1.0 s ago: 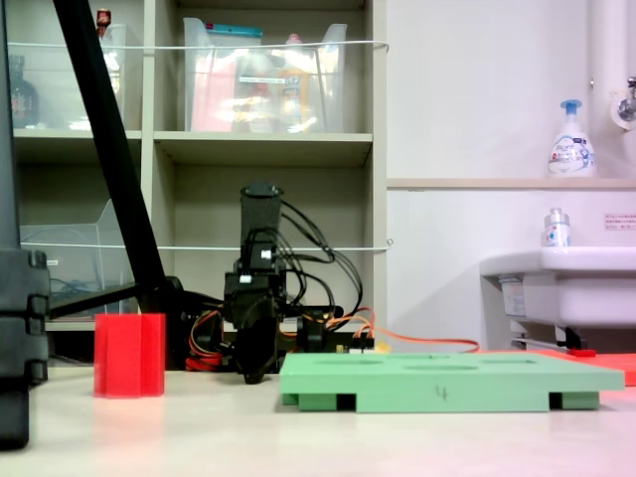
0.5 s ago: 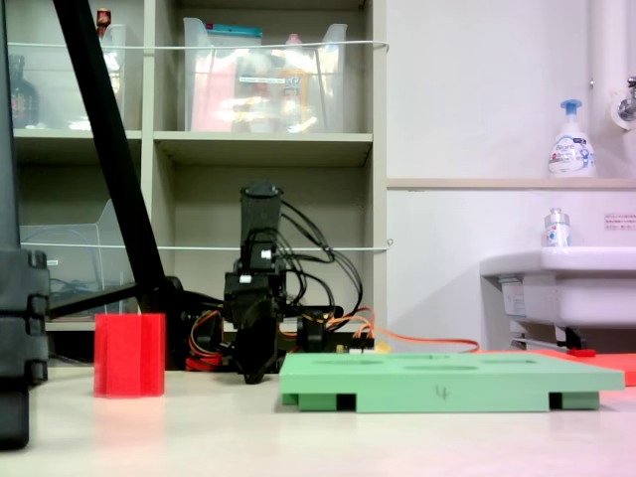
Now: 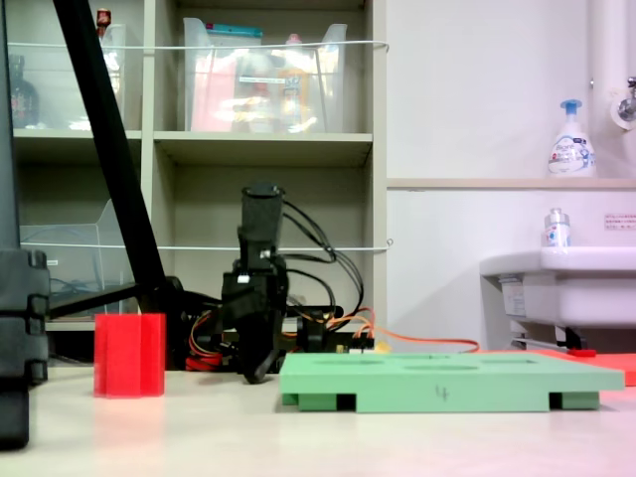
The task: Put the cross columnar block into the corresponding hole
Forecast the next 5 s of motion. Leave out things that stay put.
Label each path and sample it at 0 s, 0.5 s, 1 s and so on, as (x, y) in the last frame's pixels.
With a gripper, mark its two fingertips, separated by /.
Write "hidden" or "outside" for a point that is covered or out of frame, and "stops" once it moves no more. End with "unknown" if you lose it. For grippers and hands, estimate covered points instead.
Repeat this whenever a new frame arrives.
red cross-shaped block: (129, 355) (129, 355) (129, 355) (129, 355) (129, 355) (129, 352) (167, 296) (346, 251) (401, 301) (415, 313) (425, 330)
black robot gripper: (249, 381)/(256, 382) (191, 281)/(239, 292) (137, 231)/(213, 265) (87, 271)/(194, 326) (53, 311)/(177, 369) (72, 329)/(171, 359) (135, 276)/(214, 292) (310, 243)/(386, 242) (367, 288)/(440, 292) (380, 300)/(453, 306) (392, 316)/(465, 325)

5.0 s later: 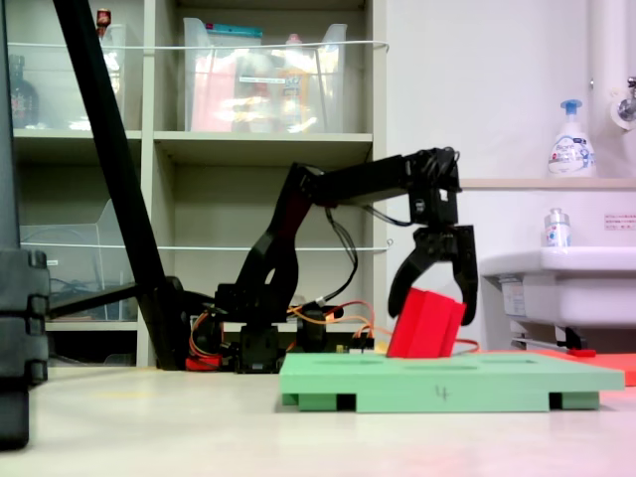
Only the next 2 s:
red cross-shaped block: (425, 329) (420, 349) stops
black robot gripper: (393, 316)/(465, 324) (382, 316)/(461, 334) (354, 238)/(454, 255) (269, 224)/(328, 236) (219, 216)/(252, 224)

